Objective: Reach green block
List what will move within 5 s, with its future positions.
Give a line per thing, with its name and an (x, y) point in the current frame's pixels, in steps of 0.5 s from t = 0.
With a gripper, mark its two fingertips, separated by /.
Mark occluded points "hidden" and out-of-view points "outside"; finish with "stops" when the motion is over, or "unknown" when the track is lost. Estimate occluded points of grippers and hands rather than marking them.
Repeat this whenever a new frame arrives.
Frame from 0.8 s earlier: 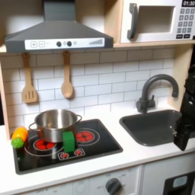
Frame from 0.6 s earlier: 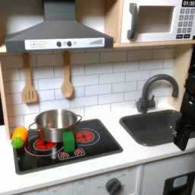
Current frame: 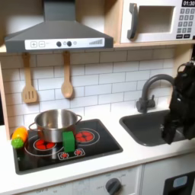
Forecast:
black robot gripper: (169, 144)/(190, 139) (147, 138)/(167, 135) (128, 136)/(147, 133) (116, 131)/(135, 128) (105, 126)/(123, 123) (94, 127)/(112, 124) (82, 128)/(101, 125) (74, 128)/(92, 126) (66, 129)/(85, 126) (63, 133)/(81, 129) (61, 136)/(80, 132)

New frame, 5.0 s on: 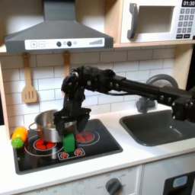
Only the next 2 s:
black robot gripper: (61, 136)/(80, 132) (61, 138)/(80, 134) (61, 141)/(80, 136) (62, 145)/(81, 139) (62, 149)/(79, 145)

